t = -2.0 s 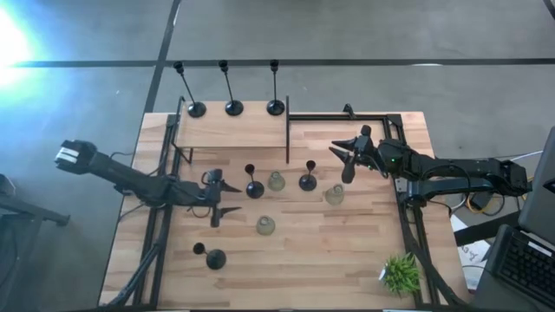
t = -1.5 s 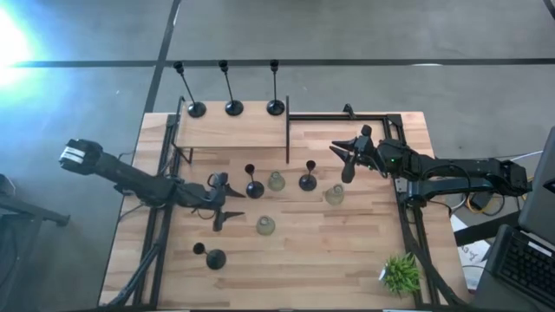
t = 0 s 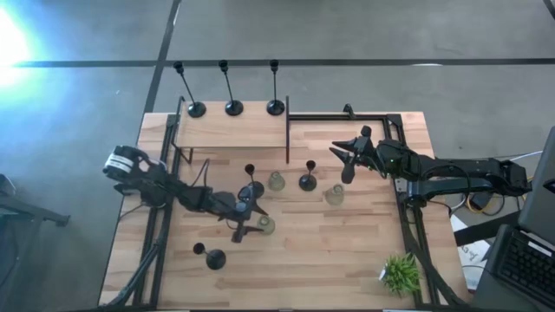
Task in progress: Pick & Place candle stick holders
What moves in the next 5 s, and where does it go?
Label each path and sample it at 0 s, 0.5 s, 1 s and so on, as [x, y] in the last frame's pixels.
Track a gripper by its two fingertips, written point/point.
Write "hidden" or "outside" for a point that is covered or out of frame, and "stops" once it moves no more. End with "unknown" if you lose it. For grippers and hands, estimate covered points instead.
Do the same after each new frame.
green glass candle holder: [265, 225] [265, 226] [262, 228] [253, 225] [229, 183] [215, 140] [216, 122] [216, 117] stops
robot's left gripper: [269, 217]/[265, 231] [274, 222]/[269, 237] [272, 227]/[269, 234] [263, 223]/[260, 231] [235, 175]/[236, 183] [216, 125]/[221, 132] [218, 107]/[224, 112] [218, 108]/[223, 112] [215, 105]/[221, 109] stops

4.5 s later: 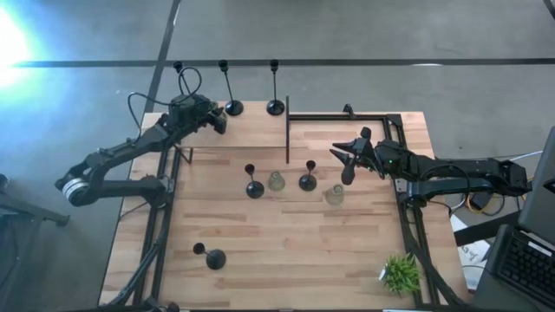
green glass candle holder: [335, 195] [335, 195] [335, 195] [335, 195] [335, 195] [335, 195] [335, 195] [335, 192] [338, 175] [341, 158] [331, 152]
robot's left gripper: [217, 104]/[222, 108] [215, 104]/[222, 108] [214, 102]/[223, 109] [212, 96]/[222, 102] [218, 106]/[222, 116] [217, 138]/[213, 151] [228, 141]/[224, 153] [231, 141]/[228, 153] [235, 143]/[232, 155] [234, 143]/[229, 155] [243, 146]/[240, 162]
robot's right gripper: [330, 149]/[332, 145] [330, 149]/[332, 145] [330, 149]/[332, 145] [330, 149]/[332, 145] [330, 151]/[331, 148] [336, 175]/[337, 171] [339, 183]/[340, 181] [337, 189]/[339, 187] [337, 189]/[337, 189] [346, 167]/[346, 166] [333, 153]/[333, 153]

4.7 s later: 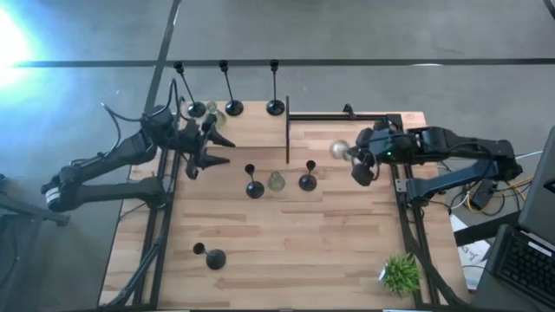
green glass candle holder: [342, 151] [323, 153] [305, 155] [287, 158] [287, 159] [287, 160] [287, 157] [271, 132] [263, 121] [257, 115] [255, 113]
robot's left gripper: [234, 146]/[229, 161] [251, 146]/[251, 161] [273, 151]/[274, 167] [291, 151]/[292, 167] [298, 152]/[298, 167] [299, 155]/[298, 165] [295, 151]/[296, 160] [280, 126]/[283, 135] [260, 103]/[265, 109] stops
robot's right gripper: [348, 153]/[348, 152] [321, 158]/[321, 158] [302, 162]/[302, 161] [298, 162]/[298, 161] [298, 163]/[298, 163] [297, 163]/[297, 163] [308, 163]/[308, 157] [330, 160]/[332, 153] [338, 153]/[340, 149] [341, 147]/[343, 144] [341, 148]/[343, 144]

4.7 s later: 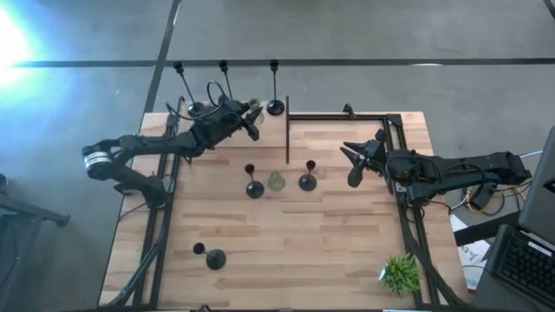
robot's left gripper: [257, 102]/[262, 107] [258, 103]/[263, 107] [254, 101]/[260, 105] [254, 101]/[260, 105] [255, 102]/[261, 106] [255, 102]/[261, 106] [254, 102]/[264, 109] [255, 101]/[264, 107] [252, 95]/[262, 103] [255, 98]/[261, 109] [254, 140]/[250, 156]

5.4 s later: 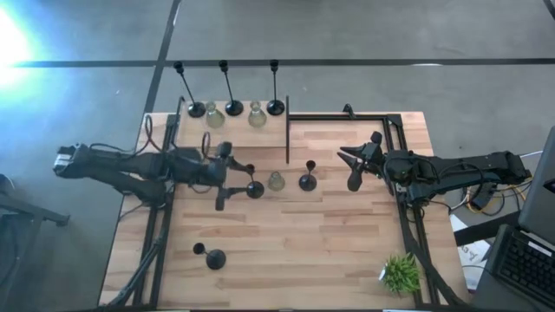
robot's left gripper: [254, 171]/[253, 187] [249, 181]/[248, 197] [236, 152]/[241, 167] [233, 155]/[238, 169] [230, 155]/[235, 169] stops
robot's right gripper: [338, 153]/[340, 149] [338, 152]/[340, 149] [337, 152]/[339, 149] [311, 161]/[312, 157] [289, 182]/[288, 176] [280, 187]/[277, 178] [279, 185]/[276, 176] [275, 185]/[272, 177] [279, 181]/[277, 175] [281, 184]/[280, 179] [284, 183]/[284, 183]

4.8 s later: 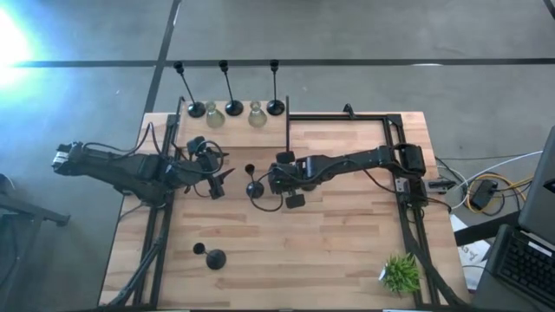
green glass candle holder: hidden [279, 194] [279, 205] [279, 216] [279, 217] [279, 217] [277, 216] [275, 213] [274, 211] [274, 210] [273, 189]
robot's left gripper: [228, 154]/[233, 167] [233, 162]/[236, 176] [249, 185]/[246, 201] [269, 198]/[263, 212] [280, 207]/[272, 219] [287, 201]/[280, 213] [287, 205]/[279, 216] [287, 206]/[278, 217] [286, 207]/[281, 214] [286, 207]/[281, 214] [283, 185]/[280, 192]
robot's right gripper: [280, 182]/[280, 181] [285, 188]/[284, 187] [290, 205]/[289, 204] [289, 212]/[288, 211] [290, 212]/[289, 212] [290, 214]/[289, 213] [287, 213]/[286, 212] [284, 209]/[283, 208] [284, 208]/[283, 208] [285, 206]/[283, 199] [313, 202]/[311, 191]

